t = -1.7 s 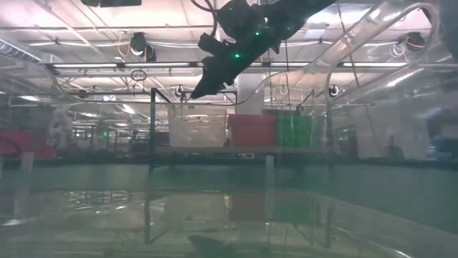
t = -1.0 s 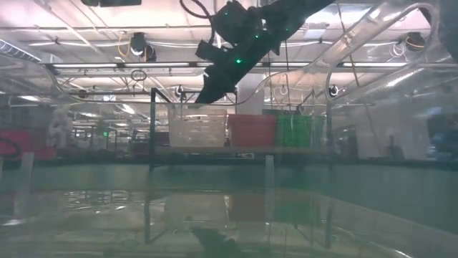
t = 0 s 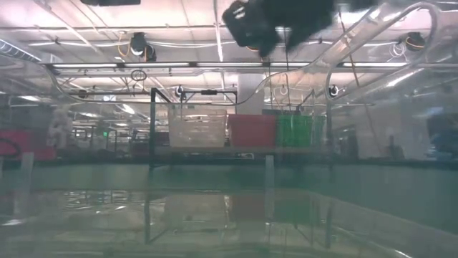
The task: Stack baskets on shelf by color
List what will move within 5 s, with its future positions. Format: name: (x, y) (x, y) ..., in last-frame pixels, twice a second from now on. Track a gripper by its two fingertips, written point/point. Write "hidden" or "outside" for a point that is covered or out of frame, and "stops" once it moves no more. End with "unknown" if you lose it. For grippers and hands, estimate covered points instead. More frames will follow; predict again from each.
clear plastic bin: (229, 140) (229, 140) (223, 130) (196, 81) (168, 32) (210, 25) (200, 74) (200, 90) (201, 106) (201, 121) (200, 122)
robot's right gripper: (269, 44)/(251, 51) (315, 61)/(290, 57) (341, 24)/(307, 17) (296, 84)/(294, 84) outside (233, 19)/(233, 19) (218, 62)/(218, 62) (217, 84)/(217, 84) (219, 85)/(219, 85) (220, 83)/(220, 83) (222, 104)/(222, 104)

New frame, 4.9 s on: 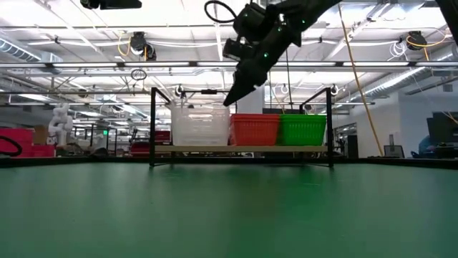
robot's left gripper: (140, 5)/(141, 5) (140, 5)/(141, 4) (139, 6)/(140, 5) (140, 9)/(142, 9) (139, 22)/(141, 22) (126, 64)/(127, 63) (104, 88)/(106, 87) stops
robot's right gripper: (226, 104)/(226, 104) (214, 93)/(214, 93) (173, 42)/(173, 42) (93, 69)/(95, 71) outside outside outside outside outside outside outside

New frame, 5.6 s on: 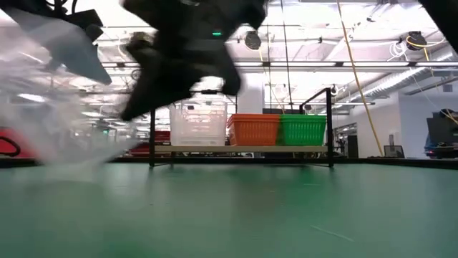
clear plastic bin: (57, 104) (178, 115) (180, 138) (175, 143) (177, 74) (190, 22) (195, 72) (200, 87) (201, 88) (198, 111) (198, 112)
robot's left gripper: (109, 82)/(111, 82) (126, 65)/(127, 64) (135, 48)/(136, 47) (135, 48)/(137, 47) (135, 48)/(136, 47) (136, 47)/(137, 46) (137, 44)/(138, 44) (136, 46)/(137, 45) (136, 46)/(137, 45) (136, 46)/(137, 45) (134, 50)/(135, 50)
robot's right gripper: (118, 111)/(118, 111) (243, 108)/(243, 108) (212, 110)/(208, 112) (189, 109)/(187, 112) (194, 102)/(194, 103) (206, 0)/(206, 0) (196, 78)/(196, 78) (205, 89)/(205, 89) (209, 88)/(209, 88) (203, 82)/(203, 83) (212, 35)/(212, 38)

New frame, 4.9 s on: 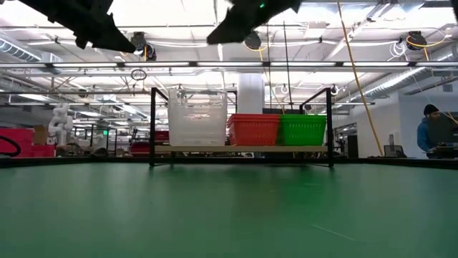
robot's left gripper: (134, 50)/(135, 50) (137, 49)/(138, 48) (141, 39)/(141, 37) (124, 46)/(124, 45) (122, 56)/(121, 54) (117, 93)/(117, 92) (109, 80)/(109, 78) (109, 57)/(107, 56) (104, 61)/(102, 59) (105, 67)/(103, 66) (105, 67)/(103, 66)
robot's right gripper: (206, 47)/(207, 49) (259, 2)/(257, 8) (320, 12)/(317, 15) (356, 1)/(355, 2) (359, 37)/(358, 38) (360, 45)/(358, 45) (362, 46)/(361, 47) (362, 40)/(361, 40) (362, 47)/(361, 47) stops

